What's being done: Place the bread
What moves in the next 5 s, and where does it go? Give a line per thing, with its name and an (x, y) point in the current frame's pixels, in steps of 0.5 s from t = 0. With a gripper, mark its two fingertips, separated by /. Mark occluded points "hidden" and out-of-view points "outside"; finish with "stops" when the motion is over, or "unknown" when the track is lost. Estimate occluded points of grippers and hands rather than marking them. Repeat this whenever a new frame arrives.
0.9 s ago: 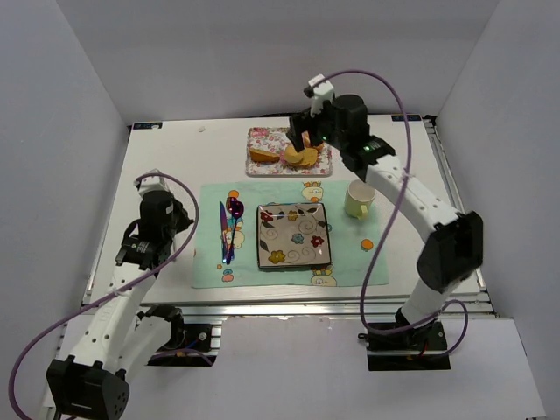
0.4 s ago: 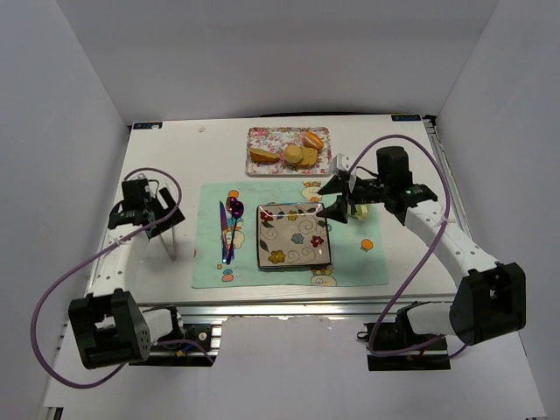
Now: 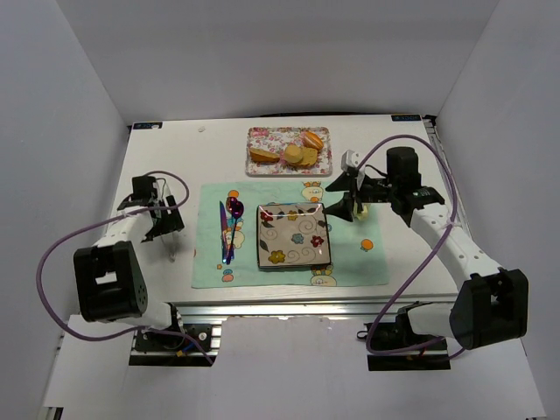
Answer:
metal tongs: (169, 220) (168, 219) (181, 191) (246, 160) (262, 163) (266, 168) (265, 161) (267, 159) (269, 160) (270, 162) (269, 166)
robot's left gripper: (153, 238)/(177, 230) (164, 231)/(173, 228) (187, 203)/(189, 202) (248, 171)/(252, 171) (259, 171)/(266, 169) (263, 176)/(270, 174) (261, 169)/(270, 166) (262, 167)/(271, 163) (263, 171)/(273, 168) (267, 171)/(273, 169) (268, 170)/(272, 169)
robot's right gripper: (321, 210)/(325, 190) (325, 207)/(329, 187) (332, 198)/(338, 179) (341, 189)/(348, 171) (342, 188)/(350, 170) (342, 192)/(349, 174) stops

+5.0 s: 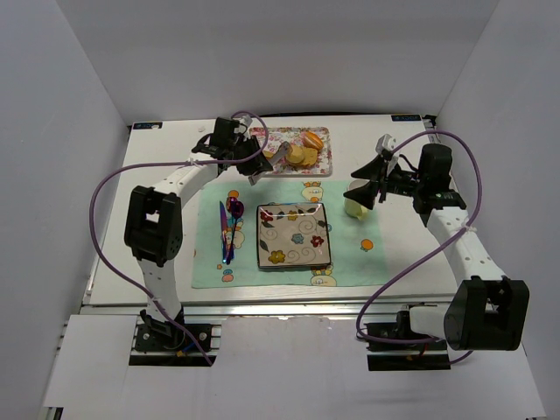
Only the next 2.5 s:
metal tongs: (270, 164) (262, 199) (259, 223) (256, 218) (203, 191) (173, 208)
small round bread bun: (295, 155) (294, 192) (294, 218) (295, 225) stops
robot's left gripper: (268, 170)/(272, 169) (258, 183)/(262, 182) (257, 238)/(261, 238) (252, 227)/(260, 227) (192, 193)/(193, 192) (169, 218)/(170, 217)
robot's right gripper: (343, 193)/(351, 174) (344, 193)/(351, 175) (344, 196)/(350, 177) (344, 198)/(351, 179) (325, 205)/(328, 191) (322, 208)/(331, 186)

